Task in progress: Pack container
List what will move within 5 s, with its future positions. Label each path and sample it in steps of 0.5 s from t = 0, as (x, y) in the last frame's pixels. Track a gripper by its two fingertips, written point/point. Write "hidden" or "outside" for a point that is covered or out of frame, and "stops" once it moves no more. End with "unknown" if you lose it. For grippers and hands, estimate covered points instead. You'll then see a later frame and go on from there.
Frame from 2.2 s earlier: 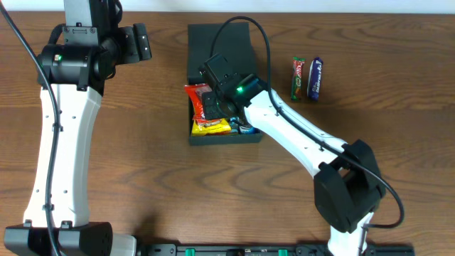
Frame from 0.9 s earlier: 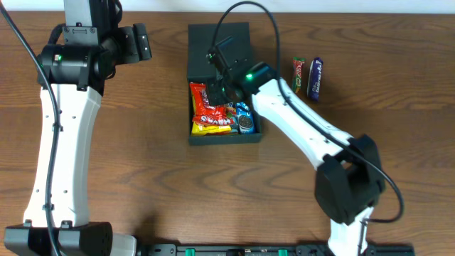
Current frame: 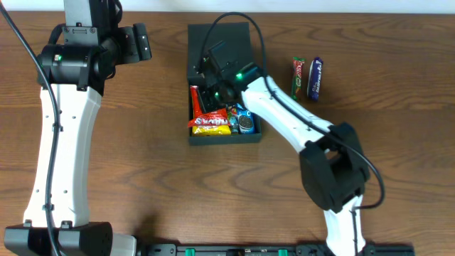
green and red Milo bar: (297, 79) (297, 79) (297, 79) (297, 79) (297, 79) (297, 80) (292, 69) (268, 69) (239, 102) (233, 112) (233, 112)
right gripper: (205, 104)/(203, 100) (218, 105)/(217, 100) (212, 114)/(210, 110) (251, 97)/(258, 95) (291, 80)/(307, 80) (292, 83)/(303, 83) (288, 72)/(296, 72) (264, 72)/(272, 71) (237, 98)/(245, 96) (239, 94)/(246, 92) (265, 89)/(274, 88)

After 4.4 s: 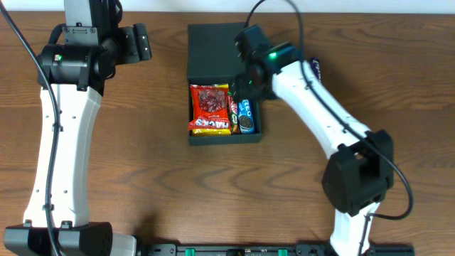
purple Dairy Milk bar: (315, 79) (314, 79) (313, 79) (314, 72) (255, 79) (242, 112) (243, 111) stops
dark green box with hinged lid: (223, 84) (223, 84) (223, 84) (223, 84) (223, 84) (223, 84) (223, 84) (223, 84) (223, 84) (226, 75) (229, 70)
left gripper: (148, 57)/(144, 27) (148, 57)/(144, 27) (148, 57)/(144, 27) (148, 57)/(144, 27) (148, 57)/(144, 27) (148, 57)/(144, 27) (160, 58)/(157, 40) (174, 61)/(173, 55) (185, 67)/(184, 64) (190, 59)/(190, 56) (193, 40)/(193, 37)
right gripper: (233, 95)/(241, 93) (260, 90)/(268, 89) (287, 85)/(296, 85) (309, 74)/(318, 75) (252, 82)/(260, 79) (239, 108)/(247, 107) (265, 73)/(268, 68) (273, 56)/(274, 52) (259, 66)/(260, 63) (260, 58)/(260, 54) (268, 50)/(268, 47)

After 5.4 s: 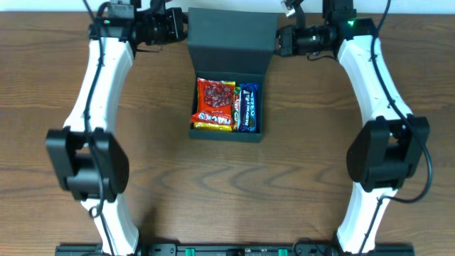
dark green box with hinged lid: (230, 75) (227, 107) stops
left gripper: (189, 28)/(189, 23) (184, 55)/(183, 53) (165, 72)/(165, 68) (159, 145)/(155, 141) (163, 201)/(136, 197) (173, 201)/(124, 195) (150, 173)/(91, 180) (147, 154)/(90, 168) (147, 150)/(91, 166) stops
right gripper: (274, 43)/(274, 39) (268, 72)/(268, 69) (290, 70)/(290, 66) (301, 145)/(303, 142) (303, 208)/(322, 204) (296, 208)/(339, 209) (296, 208)/(341, 209) (296, 208)/(341, 209) (296, 208)/(341, 209) (300, 198)/(341, 198) (301, 185)/(339, 180)

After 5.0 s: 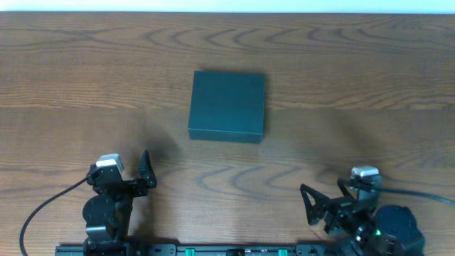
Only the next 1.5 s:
right gripper: (301, 185)/(339, 180) (289, 188)/(324, 181) (286, 191)/(320, 182) (286, 191)/(320, 182)

